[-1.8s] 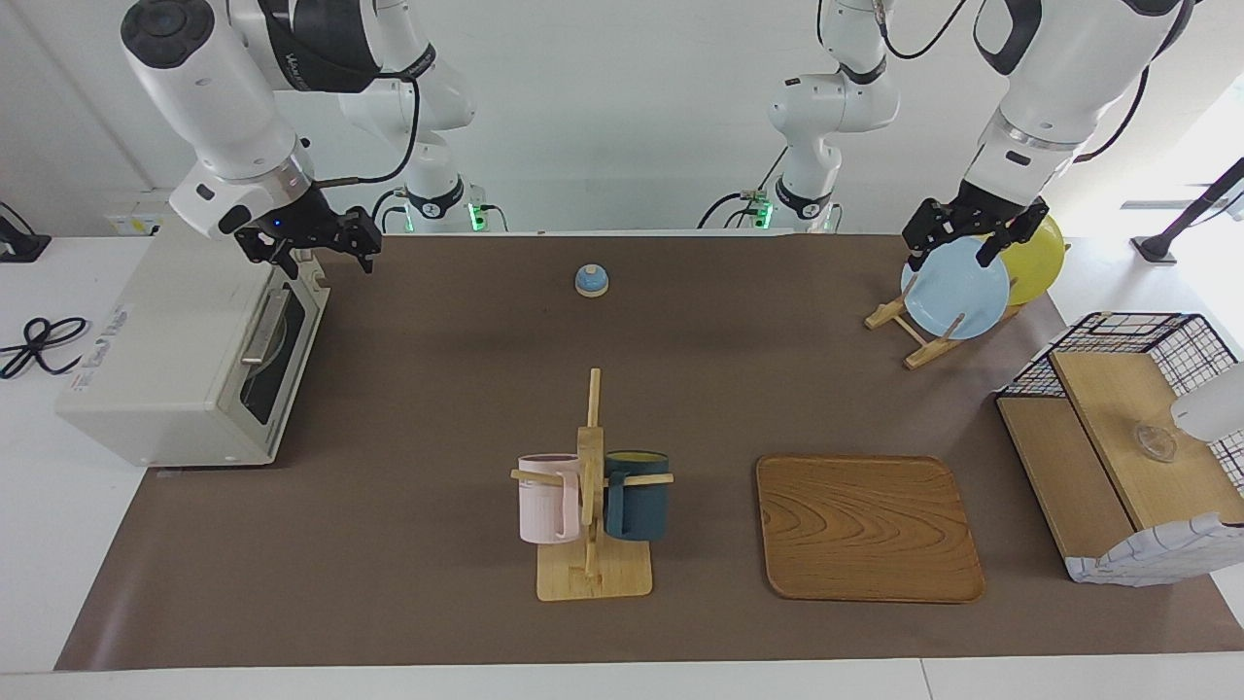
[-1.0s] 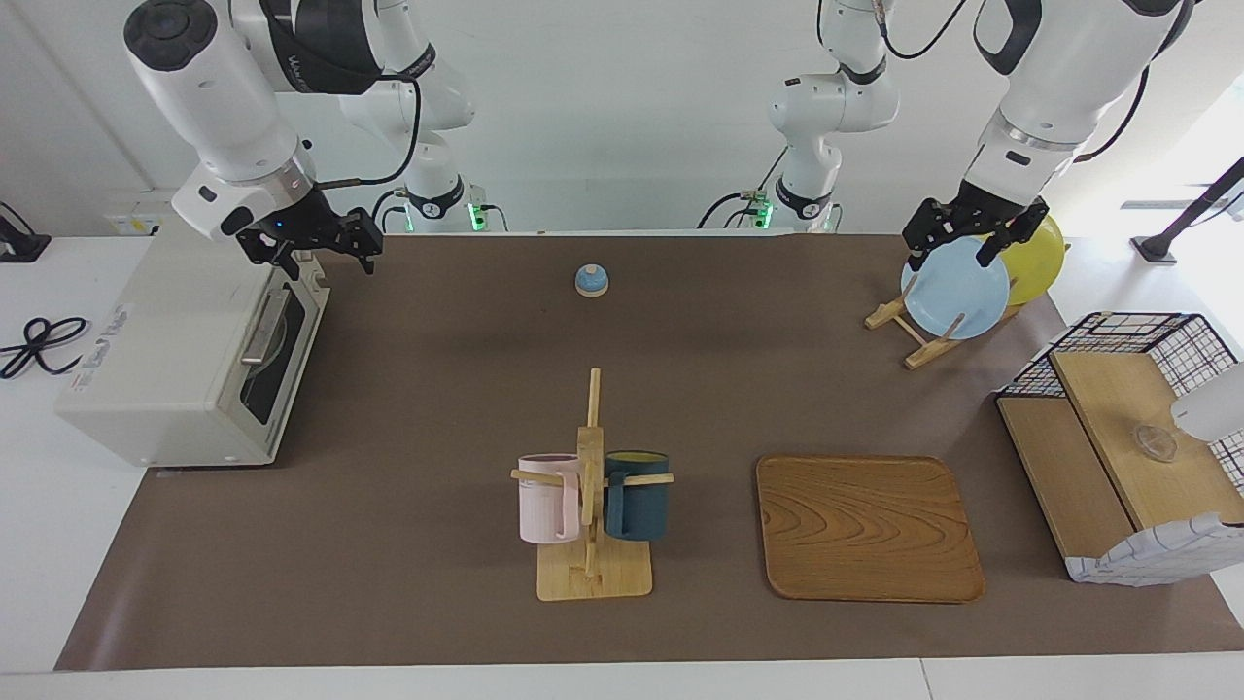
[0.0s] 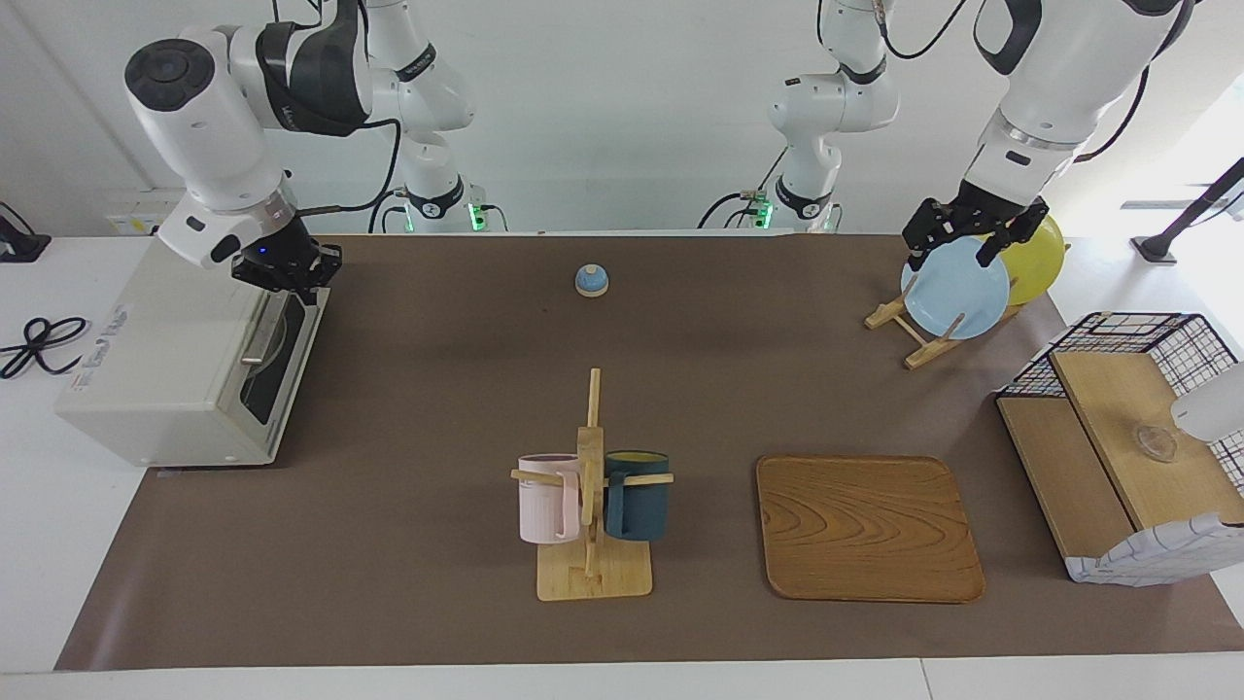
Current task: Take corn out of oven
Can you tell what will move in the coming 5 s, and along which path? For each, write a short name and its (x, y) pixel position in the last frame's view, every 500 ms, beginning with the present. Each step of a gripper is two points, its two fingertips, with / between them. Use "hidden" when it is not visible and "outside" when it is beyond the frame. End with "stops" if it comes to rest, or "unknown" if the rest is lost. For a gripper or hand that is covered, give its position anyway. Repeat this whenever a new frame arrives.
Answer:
toaster oven door with glass window: (276, 356) (276, 356) (276, 356) (276, 356) (297, 362) (322, 371) (338, 380) stops
robot's right gripper: (309, 300)/(309, 300) (290, 307)/(291, 307) (271, 311)/(272, 311) (272, 312)/(272, 312) (318, 322)/(319, 322) (375, 352)/(376, 352) (392, 369)/(393, 369) (399, 378)/(400, 378) (428, 375)/(429, 375) (404, 357)/(419, 359) (335, 333)/(361, 338)

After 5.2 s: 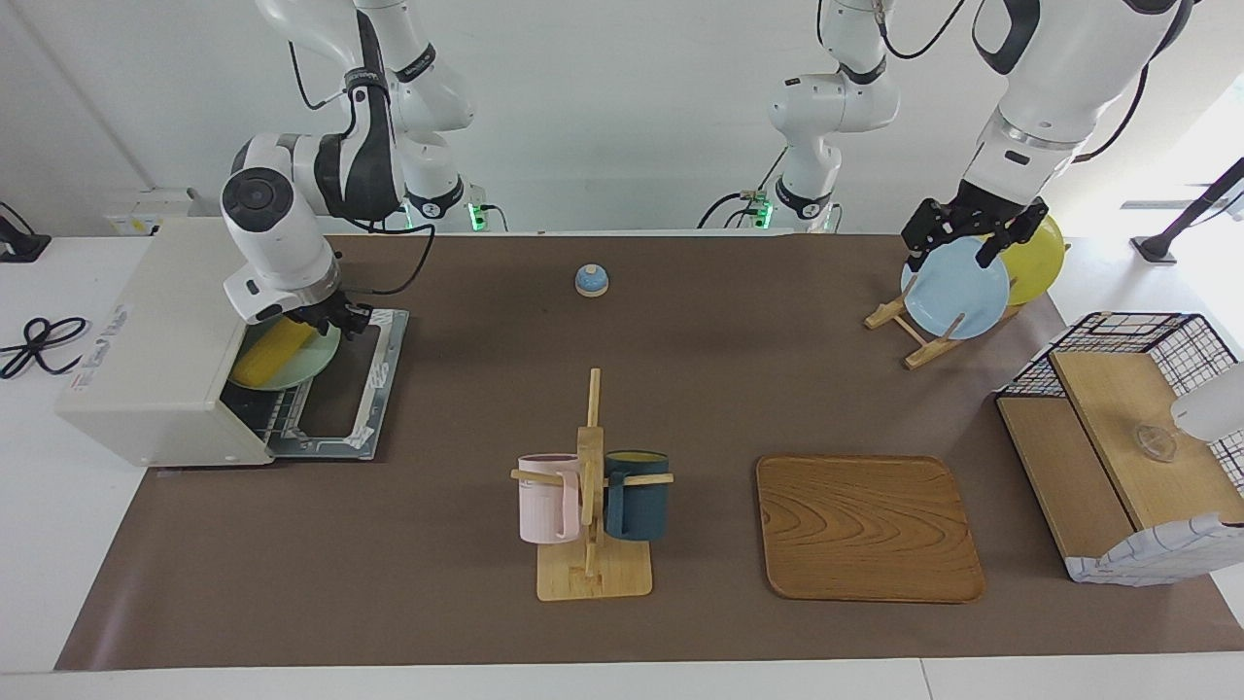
pale green plate: (286, 344) (286, 344) (285, 344) (285, 342) (311, 344) (397, 344) (489, 344) (581, 344) (588, 357) stops
yellow corn cob: (274, 346) (274, 346) (272, 346) (272, 344) (299, 342) (385, 342) (477, 341) (569, 340) (576, 353) stops
robot's left gripper: (917, 267)/(981, 262) (917, 268)/(981, 263) (917, 269)/(982, 265) (918, 271)/(982, 266) (917, 271)/(982, 266) (916, 271)/(980, 267) (912, 278)/(976, 274) (924, 286)/(988, 285) (940, 300)/(1004, 301) (935, 303)/(999, 305) (912, 308)/(976, 314)
robot's right gripper: (324, 331)/(350, 336) (327, 340)/(350, 344) (323, 338)/(345, 342) (331, 337)/(333, 337) (362, 326)/(364, 326) (437, 311)/(439, 311) (540, 312)/(542, 312) (637, 337)/(638, 337) (636, 358)/(637, 358) (630, 360)/(653, 362) (570, 353)/(598, 354)

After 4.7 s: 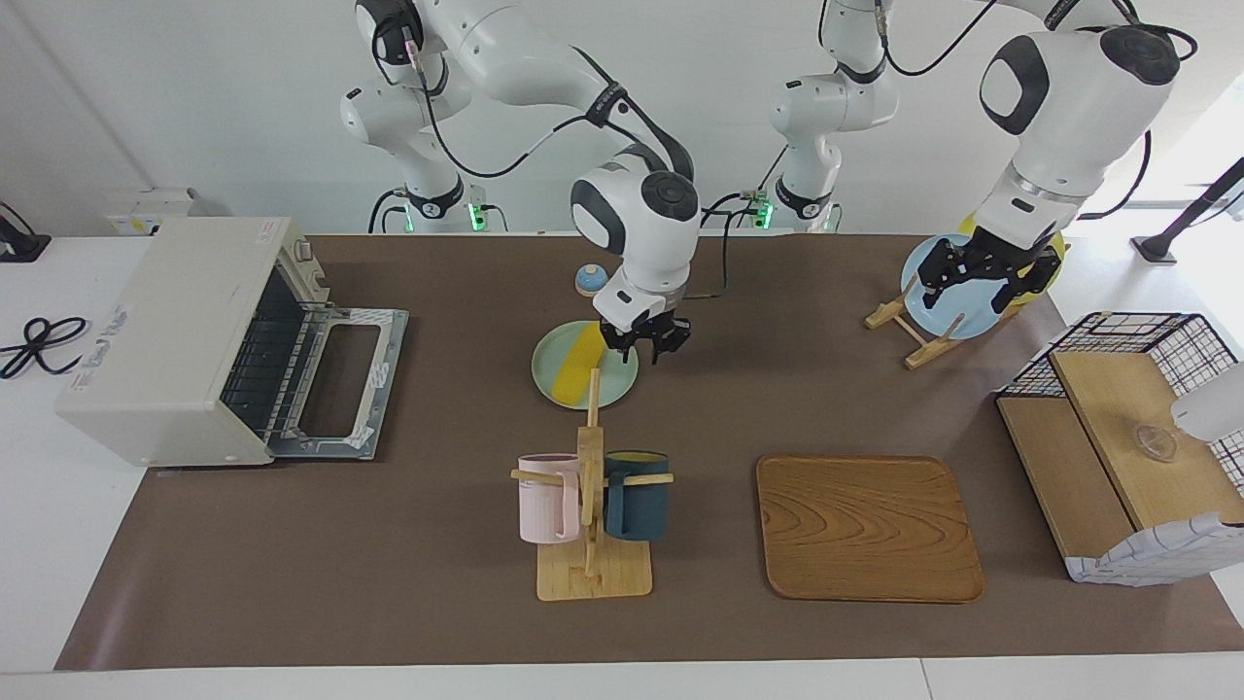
toaster oven door with glass window: (342, 383) (342, 383) (342, 383) (342, 383) (342, 383) (342, 383) (342, 383) (342, 382) (338, 380) (326, 373) (305, 366)
yellow corn cob: (579, 362) (579, 362) (579, 362) (579, 362) (579, 362) (579, 362) (579, 362) (579, 363) (579, 366) (608, 381) (716, 429)
robot's left gripper: (932, 304)/(997, 307) (872, 318)/(934, 328) (746, 332)/(801, 352) (637, 325)/(685, 350) (563, 333)/(610, 355) (560, 357)/(607, 377) (556, 357)/(603, 377) (556, 358)/(599, 375) (565, 367)/(593, 377) (593, 369)/(623, 378) (711, 397)/(745, 399)
robot's right gripper: (628, 361)/(654, 363) (522, 338)/(552, 339) (476, 337)/(480, 337) (407, 347)/(407, 347) (410, 347)/(410, 347) (405, 343)/(406, 343) (406, 341)/(407, 341) (406, 340)/(406, 340) (400, 333)/(401, 333) (358, 310)/(359, 310) (282, 284)/(287, 284)

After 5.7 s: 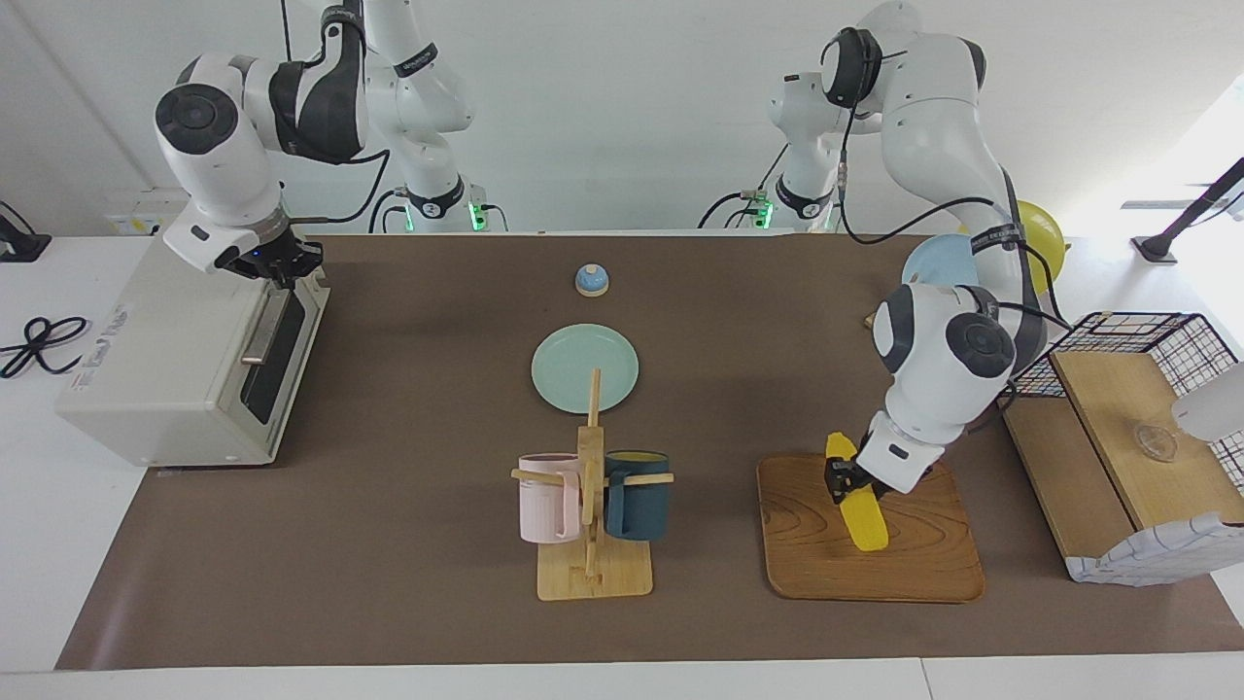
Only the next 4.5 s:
yellow corn cob: (857, 492) (864, 519) stops
robot's left gripper: (843, 506)/(876, 503) (850, 535)/(882, 532) (843, 533)/(895, 530) (875, 503)/(935, 499) (907, 427)/(971, 420) (913, 319)/(978, 312) (903, 257)/(967, 251) stops
robot's right gripper: (280, 285)/(290, 284) (353, 263)/(365, 262) (359, 265)/(362, 265) (349, 285)/(376, 282) (311, 276)/(378, 270) (301, 275)/(369, 270) (295, 268)/(364, 263) stops

